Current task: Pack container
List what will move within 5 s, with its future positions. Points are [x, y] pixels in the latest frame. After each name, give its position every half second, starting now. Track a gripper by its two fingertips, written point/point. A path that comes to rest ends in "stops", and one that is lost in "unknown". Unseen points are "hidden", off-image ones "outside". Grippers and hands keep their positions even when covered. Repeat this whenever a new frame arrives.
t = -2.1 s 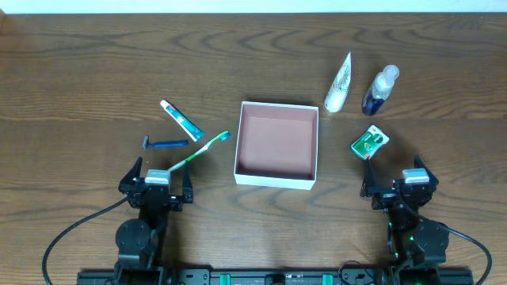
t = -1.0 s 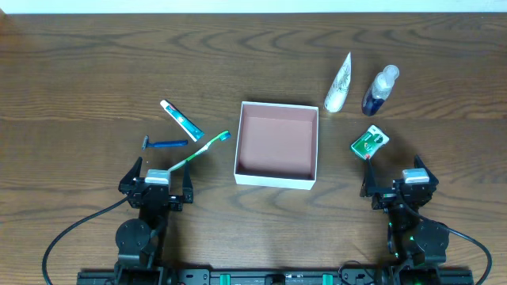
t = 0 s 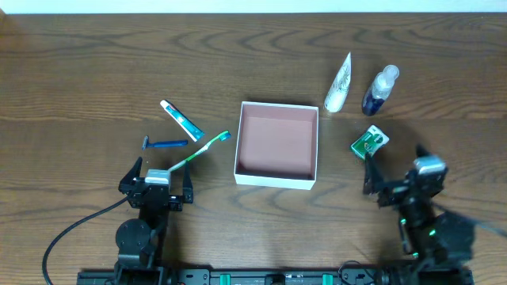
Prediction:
white lotion tube: [339, 85] [339, 85] [339, 85] [339, 85] [340, 85] [342, 85] [349, 83] [335, 84] [290, 100] [265, 110] [259, 109]
robot's right gripper: [369, 152]/[416, 145] [356, 67]/[400, 55] [327, 62]/[362, 57] [339, 70]/[366, 70] [344, 73]/[358, 74] [350, 70]/[350, 70] [363, 63]/[363, 63] [355, 70]/[355, 70] [301, 87]/[301, 87] [269, 95]/[269, 95] [266, 91]/[266, 91]

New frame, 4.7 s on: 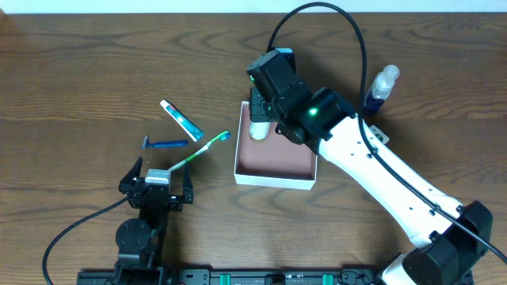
robot's right gripper: [265, 95]/[265, 95] [265, 92]/[265, 92] [263, 89]/[263, 89] [263, 88]/[263, 88] [260, 88]/[260, 88] [244, 85]/[270, 87] [223, 83]/[253, 82] [255, 90]/[289, 90] [319, 84]/[352, 92] [389, 55]/[422, 71] [384, 63]/[417, 75]

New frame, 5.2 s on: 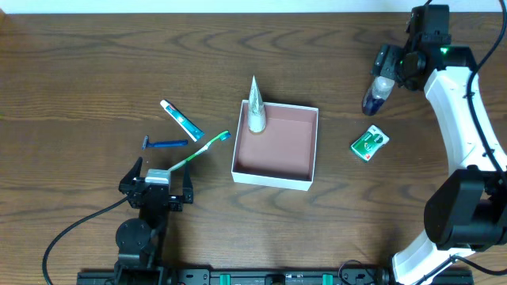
clear bottle of blue liquid: [380, 90] [378, 96] [378, 99] [370, 91] [315, 94] [290, 110] [281, 117] [275, 117] [273, 116] [274, 119] [276, 131]
robot's right gripper: [380, 64]/[412, 75] [384, 72]/[396, 76] [386, 71]/[392, 72] [377, 61]/[383, 62] [322, 64]/[329, 63] [285, 83]/[292, 82] [280, 86]/[286, 85] [272, 88]/[278, 87] [269, 87]/[275, 85] [266, 87]/[278, 85] [263, 87]/[281, 83]

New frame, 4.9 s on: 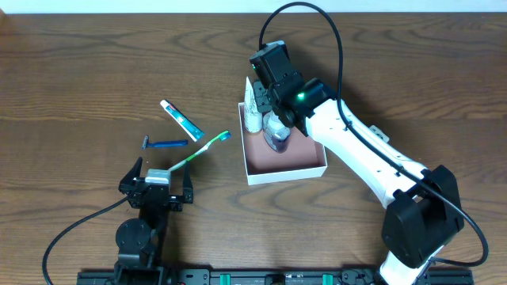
clear bottle of blue liquid: [276, 131] [276, 130] [276, 130] [276, 130] [275, 127] [274, 123] [273, 118] stops
robot's right gripper: [263, 87]/[281, 83] [274, 97]/[296, 92] [291, 132]/[292, 131] [289, 144]/[289, 144] [288, 144]/[288, 144] [286, 138]/[286, 138] [282, 131]/[282, 131] [280, 128]/[280, 128] [278, 131]/[283, 130] [278, 144]/[290, 139] [323, 138]/[324, 138]

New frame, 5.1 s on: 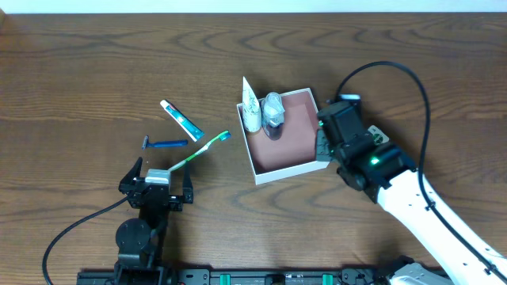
robot's right gripper: [333, 134]/[333, 134] [333, 137]/[333, 137] [326, 146]/[326, 146] [327, 155]/[327, 155] [326, 161]/[326, 161] [318, 166]/[318, 166] [321, 130]/[342, 131] [374, 118]/[409, 135] [369, 134]/[398, 154] [361, 138]/[384, 155] [364, 141]/[379, 153]

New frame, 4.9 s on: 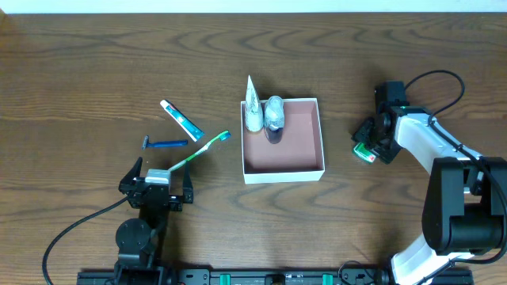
green soap packet: [371, 145] [371, 145] [372, 135] [356, 131] [311, 139] [278, 144] [268, 147] [261, 149] hidden hidden hidden
robot's right gripper: [362, 141]/[380, 154] [365, 142]/[377, 151] [363, 137]/[377, 144] [354, 127]/[369, 131] [295, 139]/[311, 138] [264, 150]/[280, 145] [259, 154]/[274, 145] [258, 156]/[271, 146] [260, 157]/[274, 150] [258, 153]/[273, 149] [257, 151]/[272, 149]

